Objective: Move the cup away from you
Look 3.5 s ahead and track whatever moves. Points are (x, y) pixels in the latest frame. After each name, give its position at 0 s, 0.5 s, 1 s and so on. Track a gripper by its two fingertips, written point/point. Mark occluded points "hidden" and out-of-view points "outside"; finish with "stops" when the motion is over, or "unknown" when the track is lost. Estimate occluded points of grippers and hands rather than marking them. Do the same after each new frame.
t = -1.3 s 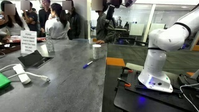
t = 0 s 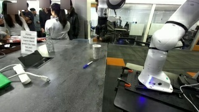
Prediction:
white patterned paper cup: (97, 52) (97, 52) (97, 52) (98, 52) (97, 51) (91, 48) (85, 51) (79, 53)
gripper: (103, 36)/(98, 39) (100, 43)/(95, 46) (99, 46)/(94, 49) (97, 50)/(95, 51) (96, 49)/(95, 49) (88, 44)/(88, 44) (80, 48)/(79, 48) (76, 51)/(76, 52)

